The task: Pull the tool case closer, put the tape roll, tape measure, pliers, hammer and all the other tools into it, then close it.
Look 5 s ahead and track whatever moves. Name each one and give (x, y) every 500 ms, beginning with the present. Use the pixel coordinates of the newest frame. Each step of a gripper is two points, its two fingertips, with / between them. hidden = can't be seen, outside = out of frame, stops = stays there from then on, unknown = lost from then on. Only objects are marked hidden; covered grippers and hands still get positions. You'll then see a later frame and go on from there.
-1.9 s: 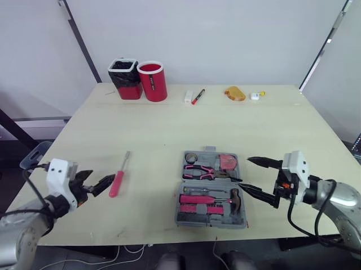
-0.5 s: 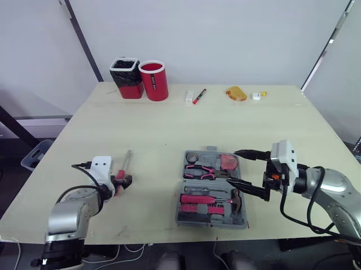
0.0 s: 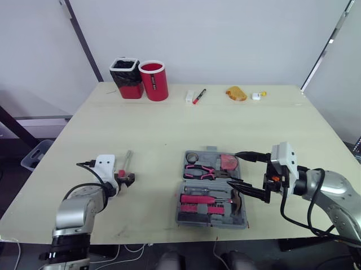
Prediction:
pink-handled screwdriver: (121, 175) (124, 174) (139, 161) (165, 180) (191, 198) (202, 211) (205, 217) (209, 214) (209, 215) stops
left gripper: (116, 177)/(134, 177) (120, 176)/(127, 177) (138, 160)/(144, 163) (162, 178)/(166, 183) (186, 196)/(187, 203) (200, 208)/(200, 215) (205, 214)/(204, 221) (211, 212)/(210, 219) (209, 212)/(209, 218) (208, 213)/(208, 218) (206, 213)/(206, 217)
right gripper: (234, 155)/(227, 182) (235, 156)/(227, 183) (236, 160)/(228, 188) (255, 176)/(249, 206) (274, 191)/(270, 224) (280, 198)/(277, 232) (281, 202)/(279, 237) (281, 202)/(279, 236) (281, 200)/(277, 234) (281, 199)/(275, 231) (280, 197)/(274, 229)

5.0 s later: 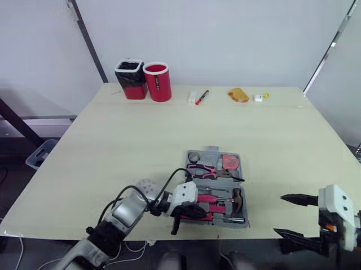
pink-handled screwdriver: (209, 217) (208, 217) (208, 217) (208, 217) (208, 217) (209, 217) (210, 218) (211, 223) (211, 230) (211, 237) (211, 243)
gray tool case: (214, 189) (214, 189) (213, 189) (213, 190) (213, 190) (214, 190) (214, 190) (214, 192) (214, 198) (214, 204) (214, 209)
left gripper: (206, 213)/(206, 217) (175, 205)/(180, 212) (143, 197)/(154, 207) (124, 189)/(138, 200) (155, 181)/(158, 185) (176, 179)/(176, 181) (188, 180)/(188, 182) (187, 185)/(187, 186) (186, 190)/(186, 192) (185, 195)/(185, 197) (185, 200)/(185, 202)
right gripper: (280, 197)/(274, 229) (289, 197)/(278, 223) (298, 197)/(283, 218) (299, 194)/(284, 209) (272, 184)/(269, 189) (252, 181)/(252, 183) (238, 182)/(238, 184) (238, 183)/(238, 185) (238, 188)/(238, 190) (239, 193)/(239, 196) (240, 198)/(240, 201)

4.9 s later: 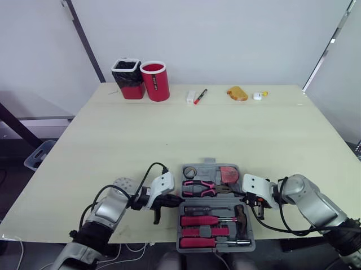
pink-handled screwdriver: (210, 242) (212, 245) (212, 246) (212, 244) (213, 239) (210, 233) (210, 232) (210, 230) stops
gray tool case: (214, 209) (215, 210) (215, 211) (215, 209) (216, 206) (215, 202) (214, 201) (214, 199) stops
left gripper: (185, 200)/(185, 201) (186, 202)/(186, 204) (186, 202)/(186, 204) (186, 201)/(186, 203) (187, 198)/(187, 200) (187, 192)/(187, 194) (187, 191)/(187, 193) (187, 191)/(187, 193) (186, 190)/(186, 192) (183, 189)/(184, 191) (176, 185)/(178, 192)
right gripper: (240, 198)/(240, 200) (241, 200)/(241, 202) (241, 201)/(241, 203) (241, 199)/(241, 201) (241, 195)/(241, 197) (240, 194)/(240, 196) (239, 192)/(239, 195) (239, 191)/(239, 193) (241, 190)/(241, 192) (251, 187)/(249, 192) (267, 183)/(260, 193)

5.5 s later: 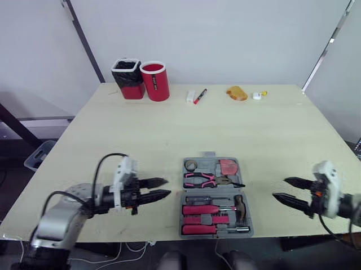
pink-handled screwdriver: (211, 229) (210, 230) (209, 229) (207, 228) (206, 229) (205, 227) (204, 226) (205, 224) (207, 224) (206, 226) (206, 227)
gray tool case: (214, 198) (213, 198) (212, 198) (209, 196) (208, 197) (206, 197) (204, 197) stops
left gripper: (168, 181)/(171, 192) (191, 206)/(191, 210) (191, 211)/(191, 213) (189, 213)/(189, 215) (188, 213)/(188, 215) (188, 214)/(188, 216) (188, 214)/(188, 216) (190, 215)/(190, 217) stops
right gripper: (284, 179)/(272, 194) (244, 169)/(234, 177) (230, 174)/(225, 178) (225, 174)/(223, 177) (226, 178)/(222, 181) (222, 175)/(218, 178) (219, 173)/(214, 176) (215, 170)/(210, 174) (215, 171)/(210, 174) (218, 173)/(213, 177) (220, 169)/(213, 176)

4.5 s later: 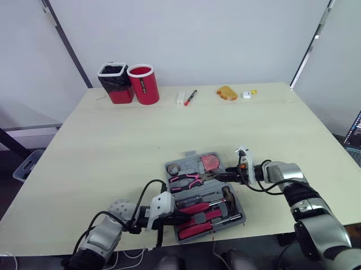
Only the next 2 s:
gray tool case: (203, 197) (202, 196) (202, 198) (206, 207) (210, 214)
left gripper: (191, 216)/(191, 218) (191, 217)/(191, 219) (171, 221)/(171, 224) (146, 208)/(146, 211) (151, 182)/(152, 184)
right gripper: (218, 173)/(213, 177) (220, 169)/(213, 176) (224, 165)/(217, 173) (231, 163)/(224, 179) (236, 165)/(227, 188)

